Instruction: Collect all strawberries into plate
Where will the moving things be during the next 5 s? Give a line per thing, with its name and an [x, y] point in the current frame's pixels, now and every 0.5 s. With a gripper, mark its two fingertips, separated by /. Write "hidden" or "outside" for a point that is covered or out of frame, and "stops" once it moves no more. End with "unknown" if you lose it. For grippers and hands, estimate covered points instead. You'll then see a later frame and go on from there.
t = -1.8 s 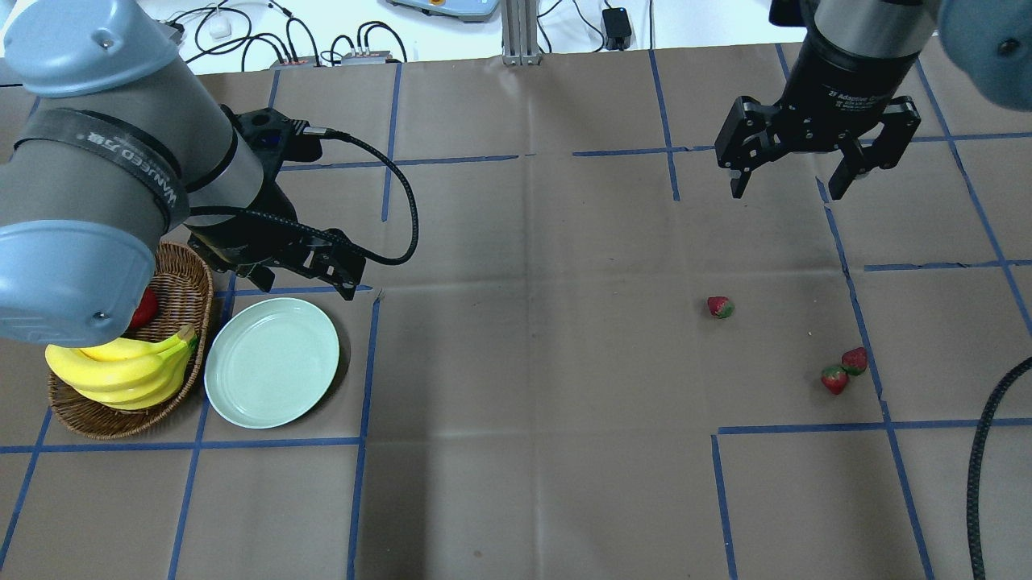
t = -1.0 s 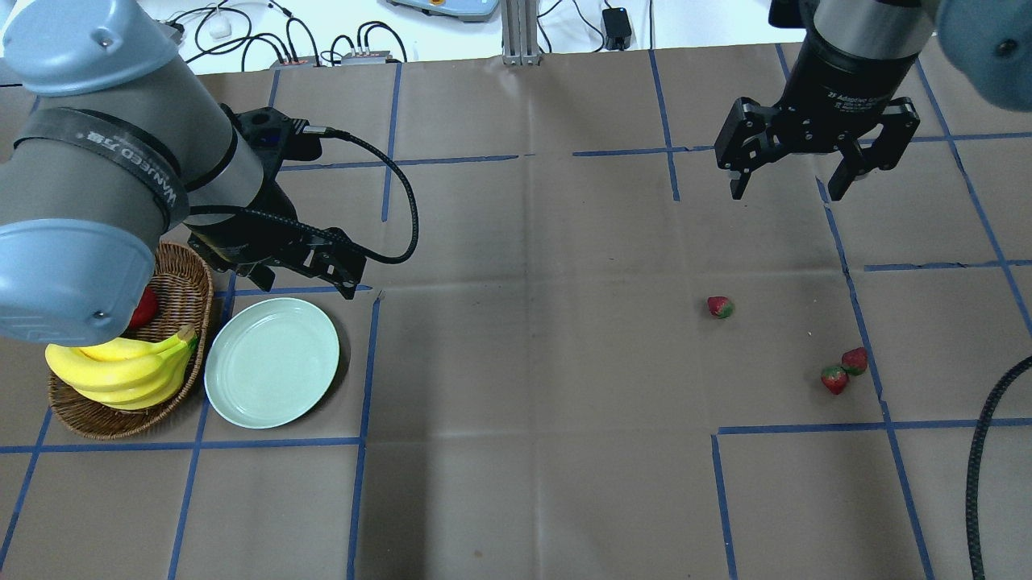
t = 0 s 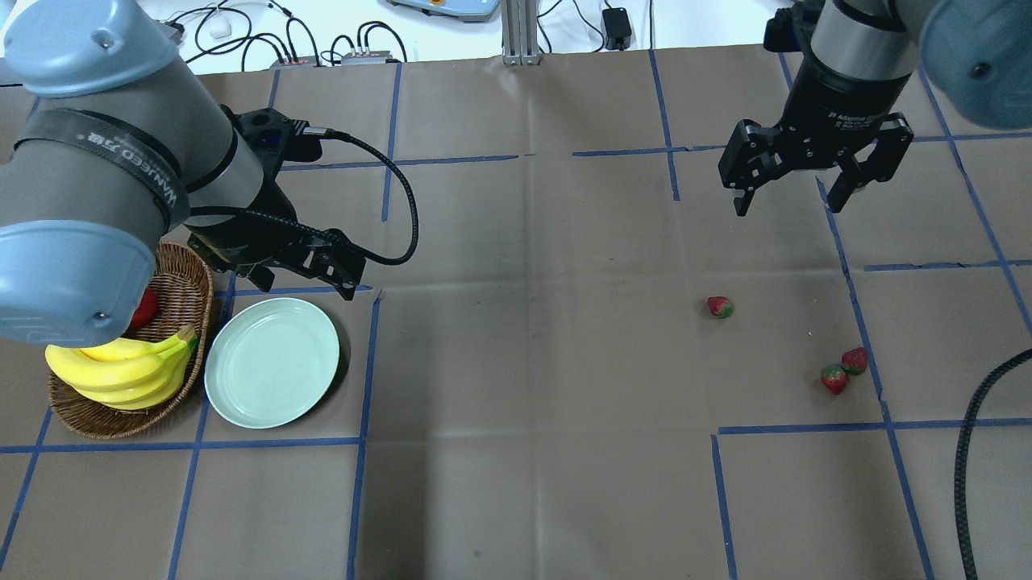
red strawberry: [721, 306] [721, 306] [721, 306] [721, 306] [721, 306] [722, 305] [702, 290] [669, 266] [622, 257] [546, 277] [515, 287]
robot's right gripper: [741, 209]/[827, 207] [719, 238]/[795, 235] [694, 292]/[756, 289] [687, 314]/[745, 312] [695, 310]/[747, 309] [704, 312]/[739, 311] [716, 287]/[736, 287] [707, 253]/[729, 253] [590, 259]/[611, 260] [515, 286]/[535, 287] [505, 288]/[526, 290]

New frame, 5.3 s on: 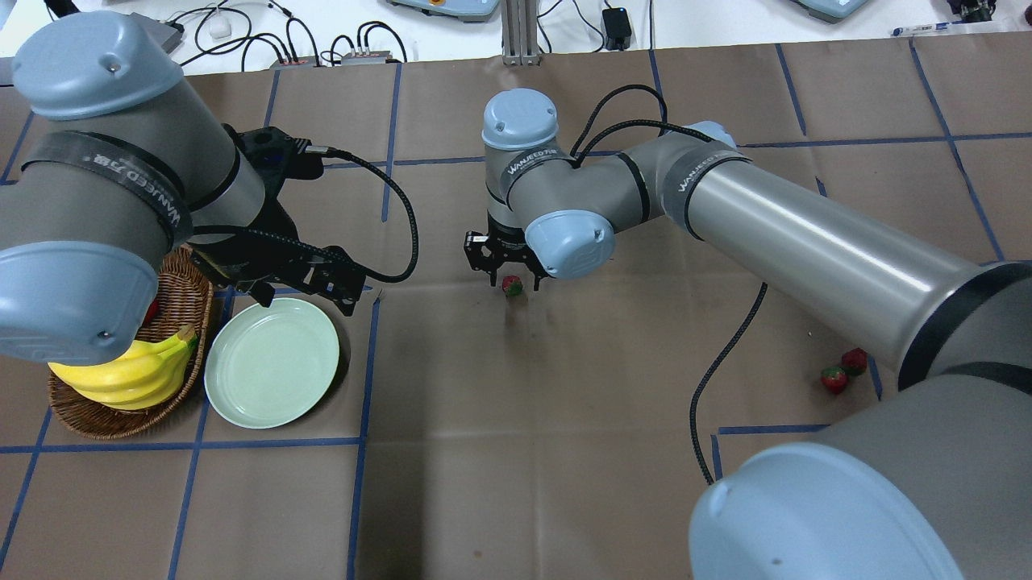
red strawberry: [513, 288] [513, 288] [513, 288] [513, 288] [513, 288] [513, 288] [513, 288] [512, 286] [501, 272] [400, 272] [293, 332]
robot's left gripper: [275, 301]/[350, 308] [279, 296]/[353, 302] [318, 280]/[389, 275] [402, 268]/[465, 263] [457, 268]/[515, 265] [481, 270]/[536, 268] [486, 284]/[539, 283] [495, 286]/[531, 286] [493, 272]/[512, 273] [394, 266]/[415, 271] [294, 329]/[314, 336]
robot's right gripper: [497, 280]/[536, 284] [534, 260]/[597, 263] [668, 263]/[738, 262] [795, 297]/[867, 295] [823, 343]/[892, 342] [806, 372]/[872, 372] [798, 375]/[861, 374] [795, 380]/[855, 380] [797, 381]/[850, 381] [809, 382]/[833, 382] [821, 366]/[844, 366]

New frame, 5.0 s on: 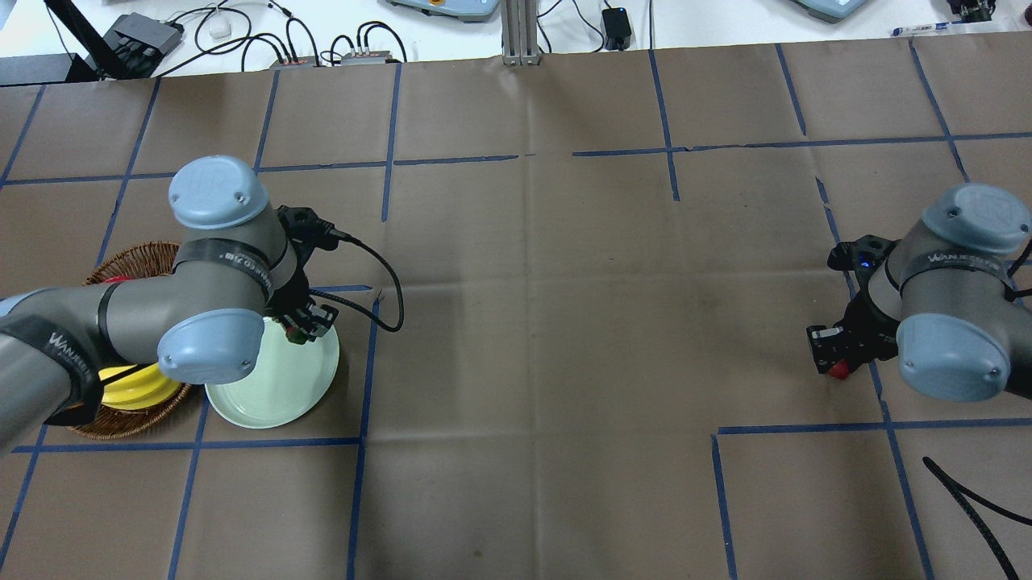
red strawberry: [295, 330] [261, 365] [261, 367] [260, 384] [259, 400] [258, 409] stops
red strawberry: [838, 366] [827, 304] [739, 268] [655, 285] [570, 302] [524, 312] [522, 316] [521, 319] [521, 321] [521, 321] [517, 311]
robot's left gripper: [298, 326]/[317, 333] [260, 362]/[278, 368] [247, 356]/[283, 368] [243, 345]/[293, 360] [266, 321]/[317, 335] [290, 315]/[342, 324] [341, 317]/[396, 318] [423, 311]/[480, 306] [488, 312]/[543, 306] [497, 321]/[543, 317] [507, 312]/[527, 310]
robot's right gripper: [819, 369]/[842, 369] [812, 302]/[837, 299] [664, 265]/[688, 263] [531, 286]/[553, 285] [509, 310]/[530, 310] [504, 294]/[549, 293] [574, 264]/[639, 262] [745, 272]/[813, 270] [820, 322]/[884, 319] [808, 353]/[868, 350] [816, 356]/[866, 354]

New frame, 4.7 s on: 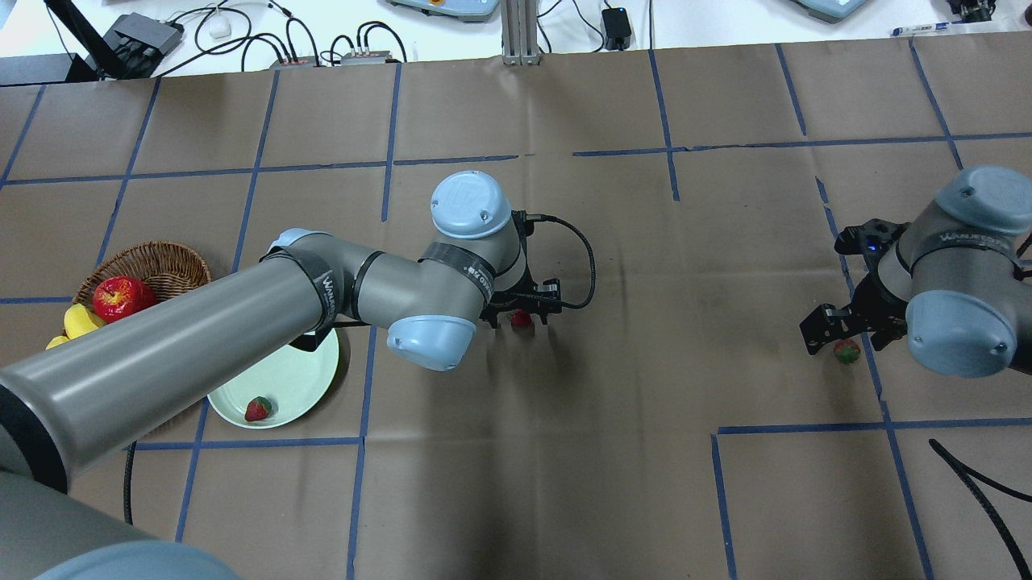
red strawberry: [521, 321] [515, 305] hidden hidden hidden [238, 384] stops
red strawberry: [847, 351] [847, 351] [859, 329] [804, 288] [657, 280] [546, 290] [527, 301] stops
robot's left gripper: [505, 318]/[537, 315] [488, 306]/[509, 304] [358, 319]/[379, 322] [270, 352]/[290, 358] [236, 362]/[256, 368] [216, 357]/[267, 370] [229, 351]/[283, 361] [257, 345]/[312, 352] [292, 338]/[348, 340] [392, 308]/[449, 308] [483, 285]/[538, 289]
robot's right gripper: [809, 355]/[868, 352] [827, 359]/[859, 357] [845, 340]/[868, 339] [794, 294]/[818, 293] [644, 269]/[666, 269] [531, 301]/[552, 301] [509, 306]/[536, 308] [531, 271]/[594, 276] [689, 232]/[766, 229] [777, 206]/[867, 202] [728, 199]/[818, 193]

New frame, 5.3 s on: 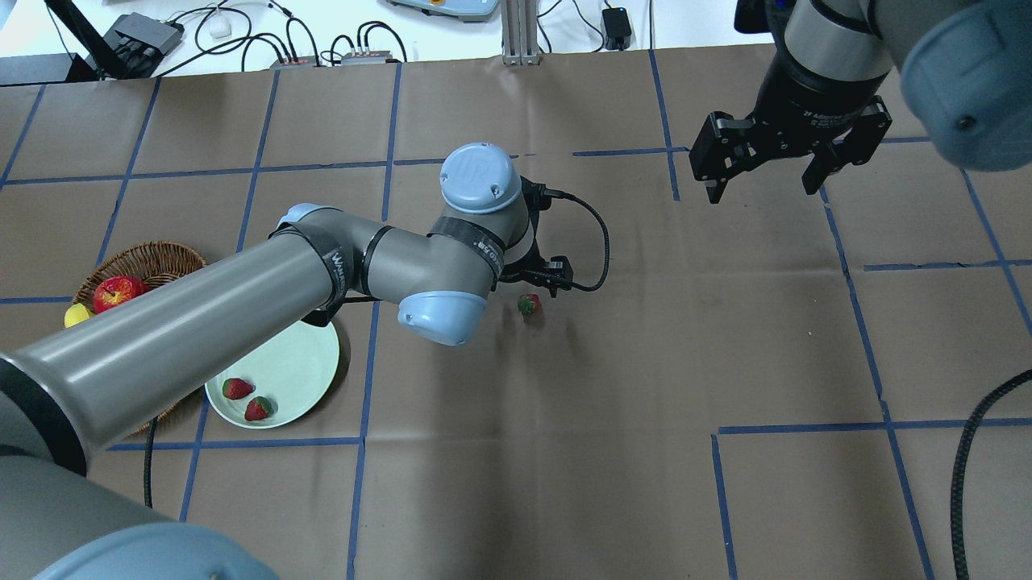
red strawberry: [529, 303] [528, 303] [523, 303] [434, 319] [345, 335] [272, 359] [264, 375] stops
robot's left gripper: [496, 286]/[551, 291] [503, 296]/[550, 300] [509, 295]/[538, 297] [490, 276]/[508, 277] [356, 301]/[374, 306] [271, 351]/[288, 357] [252, 342]/[298, 354] [277, 298]/[337, 309] [302, 236]/[376, 241] [306, 224]/[387, 229] [312, 229]/[393, 233]
robot's right gripper: [715, 196]/[803, 188] [735, 173]/[823, 167] [734, 177]/[821, 171] [731, 180]/[818, 174] stops

